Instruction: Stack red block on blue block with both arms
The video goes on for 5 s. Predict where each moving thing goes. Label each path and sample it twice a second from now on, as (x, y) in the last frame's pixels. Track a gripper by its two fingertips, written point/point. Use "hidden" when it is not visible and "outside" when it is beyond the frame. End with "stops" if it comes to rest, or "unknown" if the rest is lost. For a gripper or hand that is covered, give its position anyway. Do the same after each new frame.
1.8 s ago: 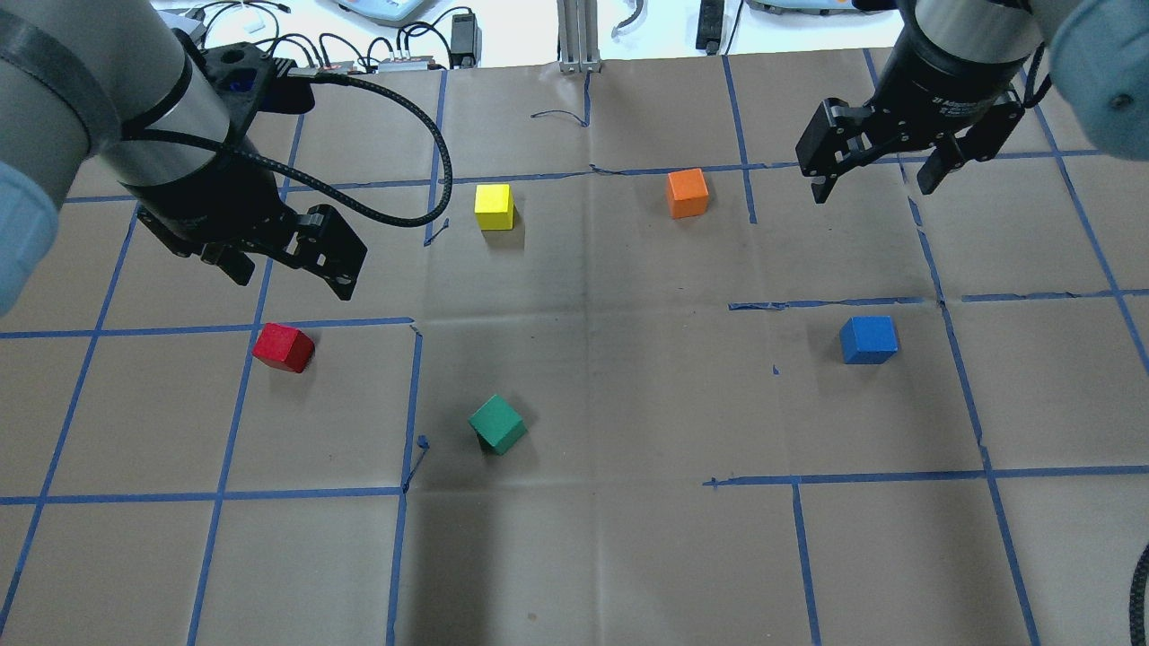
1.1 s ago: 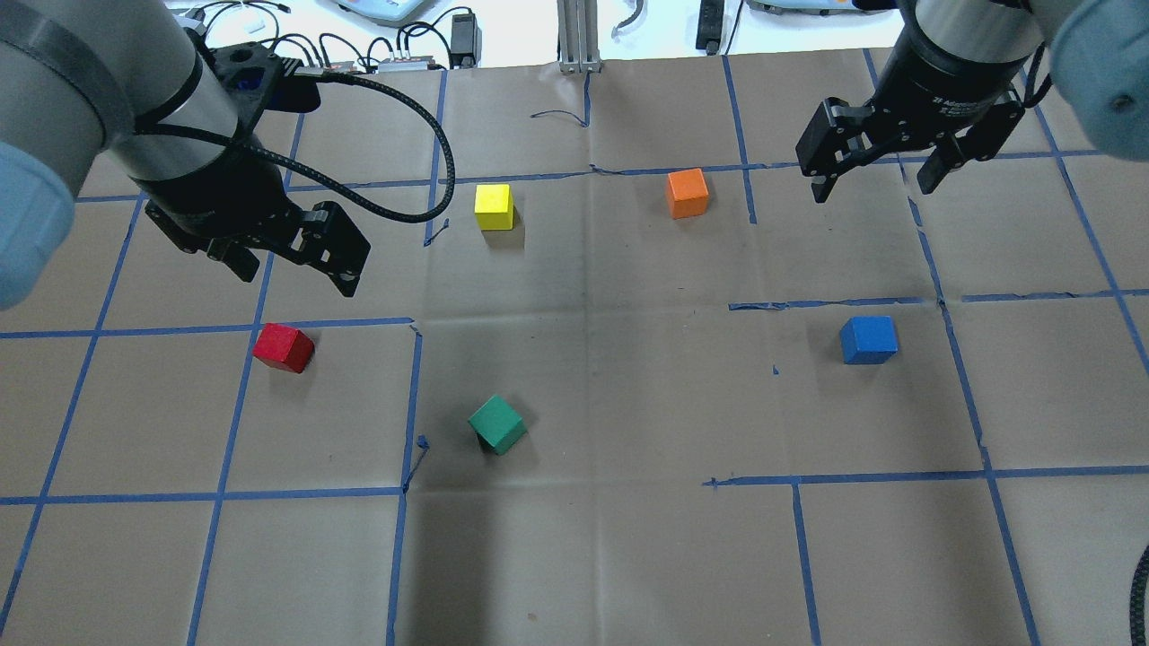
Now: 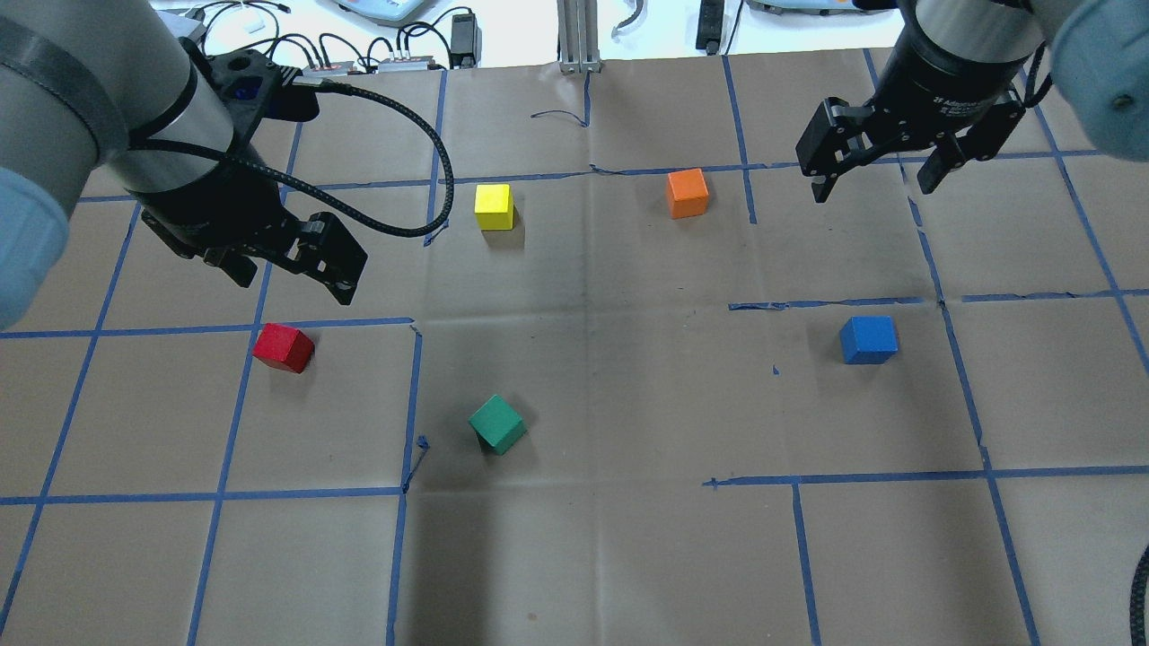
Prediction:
red block: (284, 348) (284, 348) (284, 348) (284, 348) (283, 348) (281, 350) (279, 351) (274, 352) (320, 327) (470, 282) (565, 274)
robot's left gripper: (255, 280)/(347, 295) (208, 285)/(290, 303) (198, 302)/(265, 328) (209, 291)/(266, 319) (239, 299)/(290, 322) (259, 319)/(308, 341) (263, 330)/(309, 350) (269, 350)/(299, 359) (303, 326)/(339, 329) (451, 278)/(491, 278) (565, 268)/(602, 270)

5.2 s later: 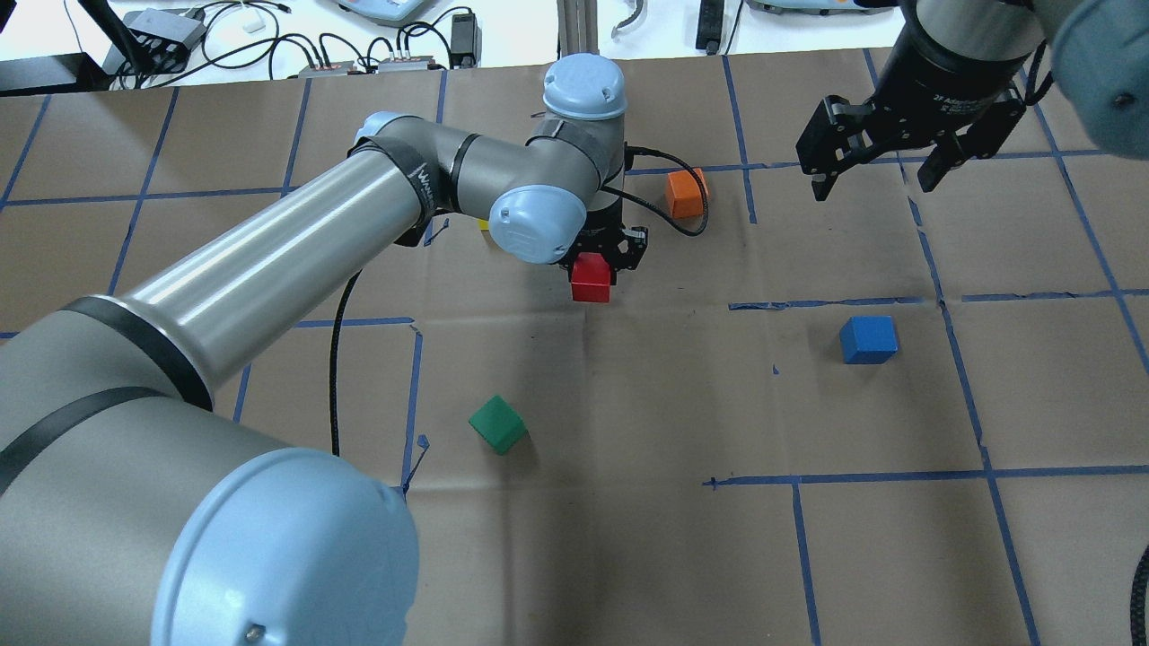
robot's left gripper: (573, 277)/(609, 279) (578, 293)/(614, 294) (576, 294)/(622, 294) (566, 252)/(631, 251) (456, 197)/(534, 200) (247, 205)/(341, 214) (203, 223)/(297, 232) (189, 219)/(283, 225) (192, 215)/(286, 221) (201, 217)/(295, 225) (230, 221)/(325, 229)
robot's right gripper: (821, 193)/(918, 186) (822, 191)/(919, 184) (822, 188)/(920, 181) (822, 186)/(920, 180) (824, 186)/(922, 180) (805, 184)/(902, 180) (682, 198)/(769, 194) (570, 235)/(646, 233) (562, 260)/(630, 258) (570, 286)/(632, 286) (574, 294)/(633, 295)

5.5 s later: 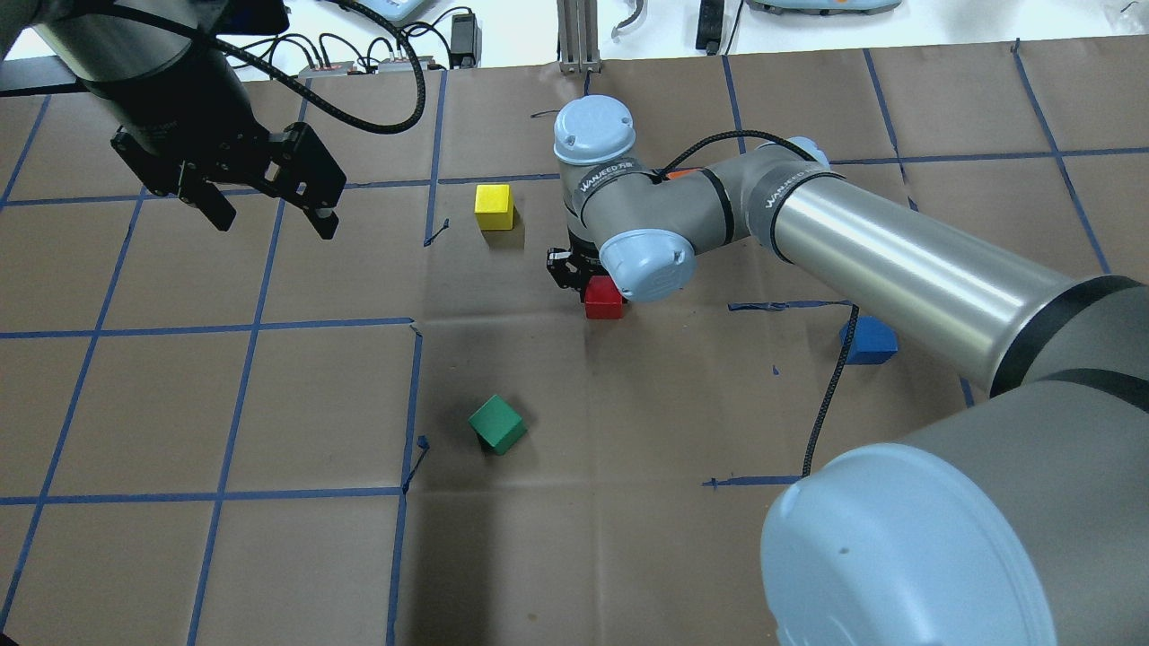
red block: (603, 296) (609, 259) (657, 215) (786, 235) (895, 276) (903, 315) (898, 320) (890, 317) (881, 313) stops
robot's right gripper: (589, 294)/(625, 295) (586, 255)/(624, 257) (635, 209)/(677, 212) (744, 205)/(789, 204) (875, 278)/(921, 275) (882, 316)/(926, 317) (873, 324)/(915, 322) (866, 311)/(907, 309) (856, 309)/(897, 308) stops

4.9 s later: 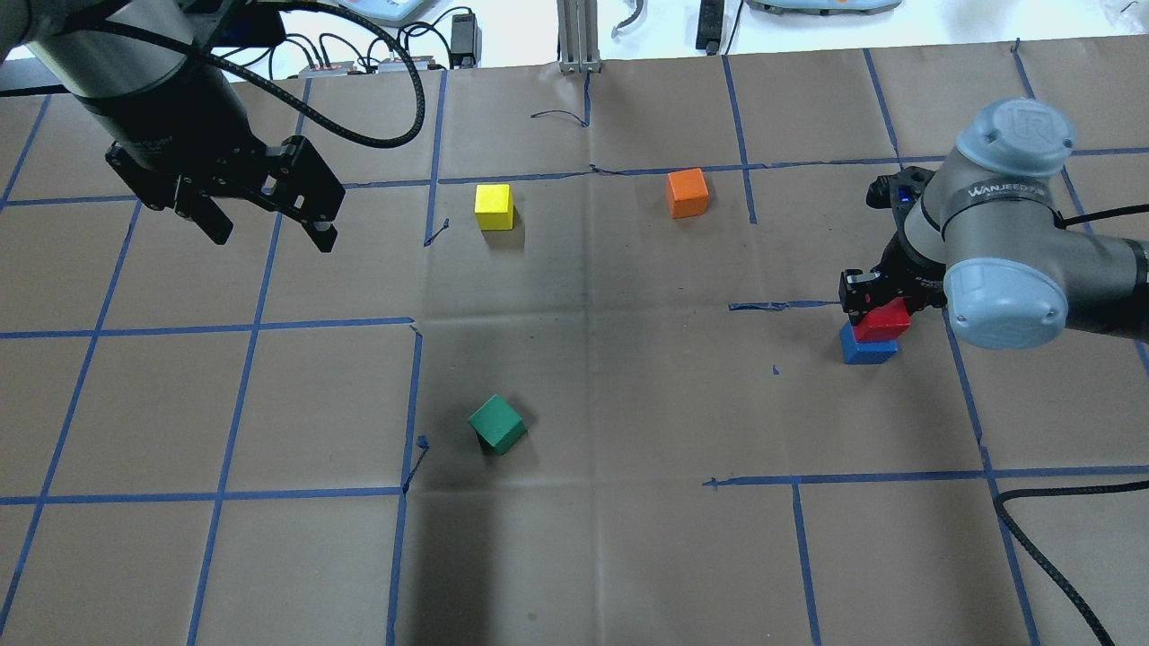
robot's left gripper: (231, 238)/(328, 244) (227, 241)/(324, 248) (210, 269)/(311, 276) (226, 259)/(322, 265) (234, 239)/(328, 245) (214, 206)/(311, 214) (216, 202)/(312, 211) (216, 211)/(313, 219) stops
robot's right gripper: (856, 317)/(896, 315) (857, 317)/(897, 317) (857, 318)/(898, 319) (858, 318)/(899, 320) (859, 319)/(900, 320) (853, 316)/(914, 317) (858, 303)/(931, 304) (878, 288)/(960, 288) (851, 250)/(945, 243) (852, 230)/(953, 222) (843, 192)/(942, 184)

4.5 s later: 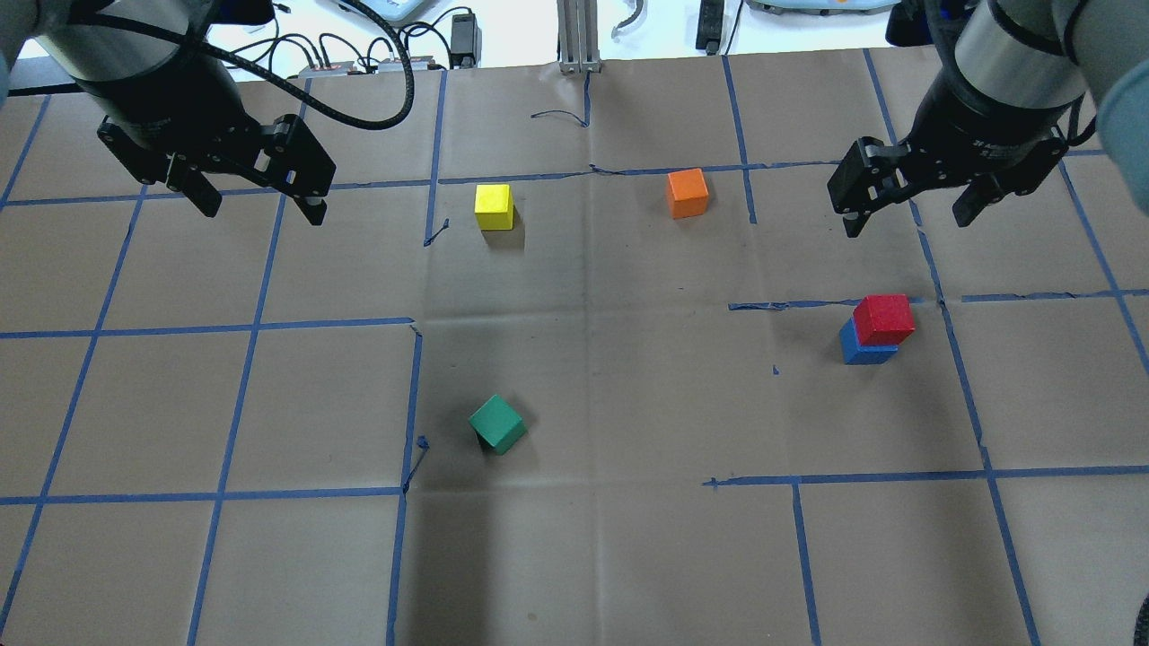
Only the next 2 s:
robot's right gripper: (852, 228)/(952, 220) (843, 192)/(941, 184) (823, 204)/(920, 193) (823, 222)/(918, 211) (823, 221)/(918, 210)

